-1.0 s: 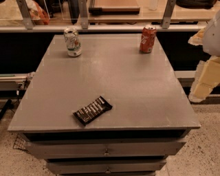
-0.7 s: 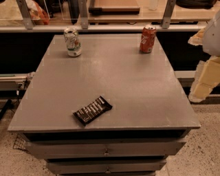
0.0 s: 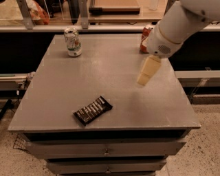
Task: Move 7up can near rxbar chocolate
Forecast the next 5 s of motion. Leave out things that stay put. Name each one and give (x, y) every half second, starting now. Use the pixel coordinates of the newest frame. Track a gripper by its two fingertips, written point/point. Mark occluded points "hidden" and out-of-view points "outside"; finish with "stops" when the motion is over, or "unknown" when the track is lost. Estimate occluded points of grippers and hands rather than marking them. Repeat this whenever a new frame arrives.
white and green 7up can: (73, 42) (73, 42) (73, 42) (73, 42) (73, 42) (73, 42) (73, 42) (73, 41) (74, 41) (85, 40) (97, 39)
robot gripper: (139, 86)/(143, 43) (122, 80)/(128, 43) (108, 74)/(117, 42) (90, 65)/(102, 38) (75, 56)/(87, 34) (71, 51)/(81, 33) (69, 49)/(78, 34) (69, 50)/(76, 37) (68, 50)/(74, 39) (80, 50)/(86, 39) (91, 51)/(97, 39)

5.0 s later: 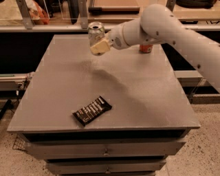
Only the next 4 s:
white and green 7up can: (97, 39) (111, 53) (124, 67) (124, 75) (121, 80) (117, 82) stops
robot gripper: (91, 51)/(97, 39) (105, 65)/(111, 52) (119, 80)/(124, 64) (118, 88)/(124, 71) (115, 95)/(121, 76) (111, 97)/(118, 77) (112, 98)/(118, 76) (116, 101)/(120, 73) (125, 111)/(124, 68)

